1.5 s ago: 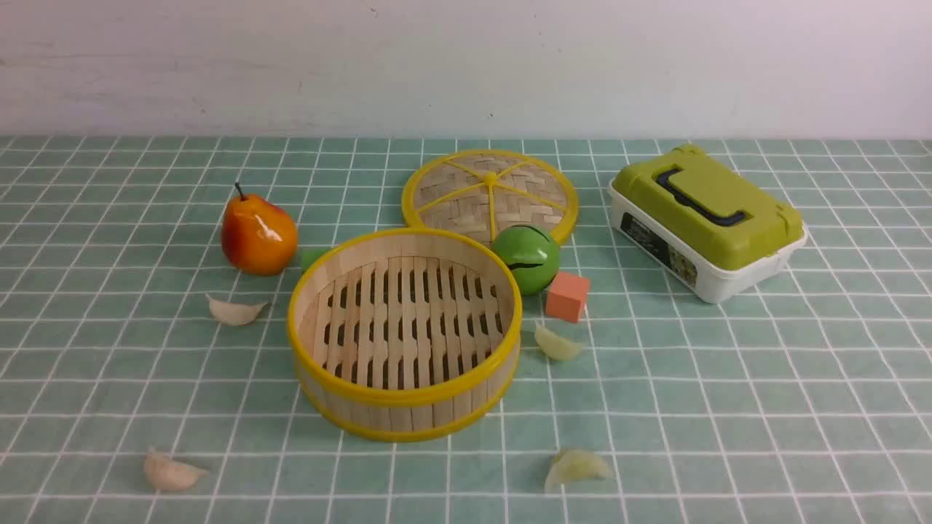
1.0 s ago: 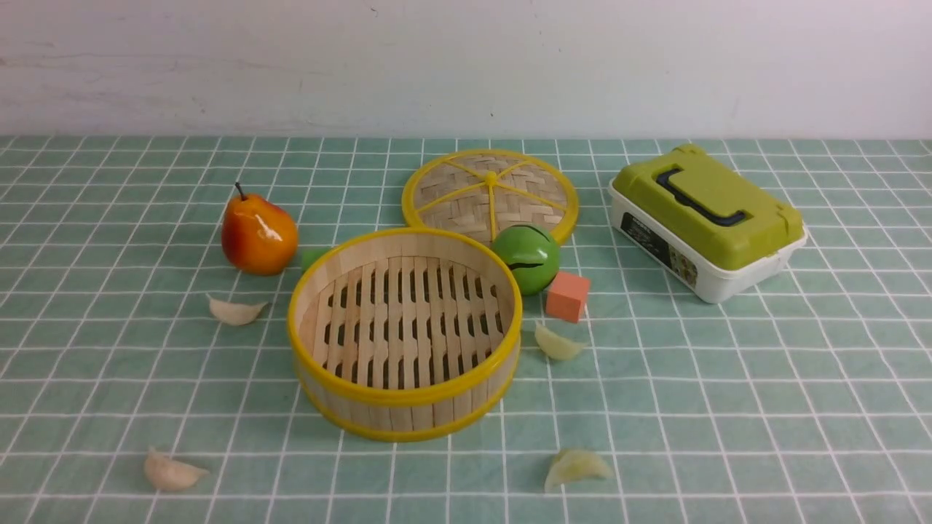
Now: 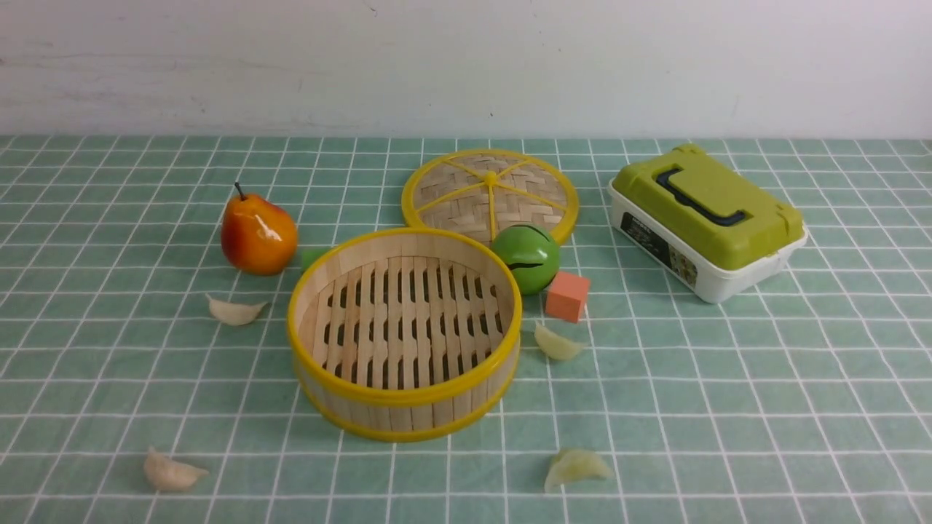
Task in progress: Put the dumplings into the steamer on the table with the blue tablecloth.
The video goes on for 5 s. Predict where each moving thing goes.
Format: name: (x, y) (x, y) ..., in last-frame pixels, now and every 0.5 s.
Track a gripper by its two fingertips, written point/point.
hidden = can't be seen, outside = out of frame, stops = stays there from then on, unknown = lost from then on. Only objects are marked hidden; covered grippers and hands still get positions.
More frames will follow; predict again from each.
white dumpling: (236, 311) (236, 311) (236, 311) (236, 311) (234, 311) (223, 308) (224, 279) (230, 234) hidden (379, 291) (379, 291)
robot's left gripper: outside outside outside (147, 304)/(148, 303) (216, 300)/(258, 279) (211, 314)/(245, 296) (209, 316)/(239, 306) (322, 242)/(355, 240) (371, 297)/(403, 296) (257, 217)/(310, 212) (137, 448)/(194, 422)
robot's right gripper: outside outside outside outside (838, 516)/(840, 515) (827, 516)/(830, 515) stops

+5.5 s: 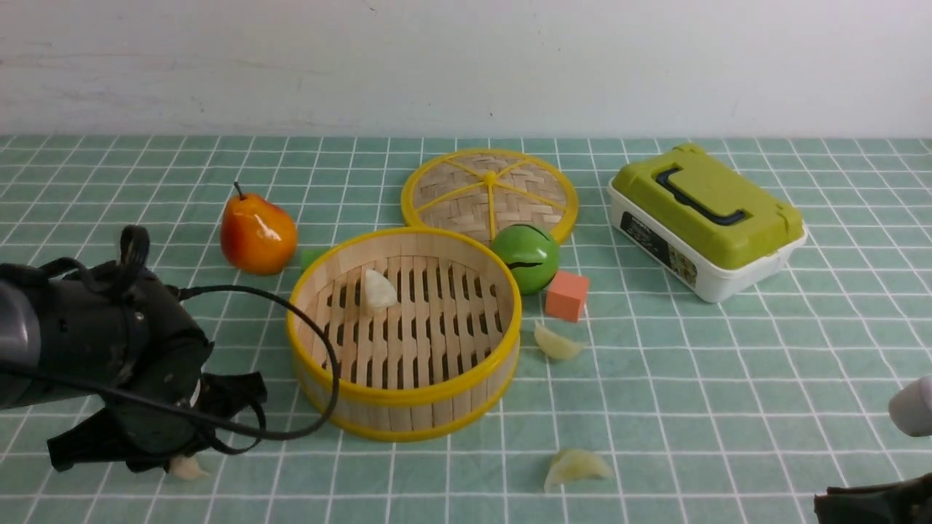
white dumpling: (184, 464) (320, 240) (441, 285) (438, 298) (438, 298) (438, 298) hidden hidden (438, 298) stops
pale green dumpling: (577, 467) (577, 467) (577, 467) (577, 467) (577, 467) (571, 471) (459, 377) hidden (368, 364) stops
robot's left gripper: (166, 455)/(187, 448) (302, 242)/(313, 239) (433, 281)/(441, 281) (401, 246)/(443, 250) (261, 148)/(261, 148) (100, 395)/(100, 395) outside outside outside outside outside
robot's right gripper: (820, 514)/(831, 509) (820, 510)/(831, 506) (820, 509)/(832, 505) outside/(797, 523) (585, 473)/(597, 425) (579, 488)/(579, 455) (498, 404)/(514, 390) (367, 370)/(388, 368) (396, 302)/(443, 292) (559, 344)/(581, 315) (555, 359)/(573, 341)

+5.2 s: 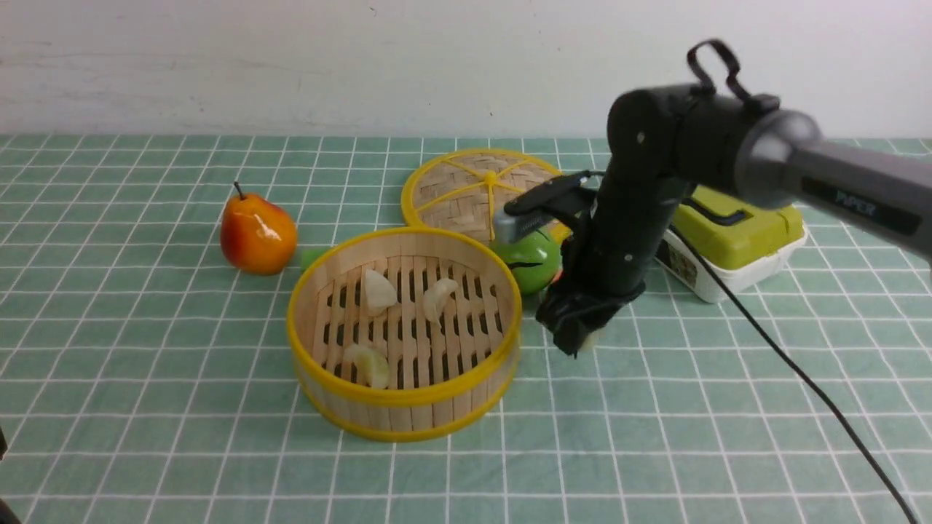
pale green dumpling: (582, 336) (472, 325) (441, 352) stops
robot's right gripper: (563, 349)/(583, 333) (412, 322)/(437, 318) (421, 349)/(458, 349) (622, 113)/(625, 112) outside outside outside outside outside stops

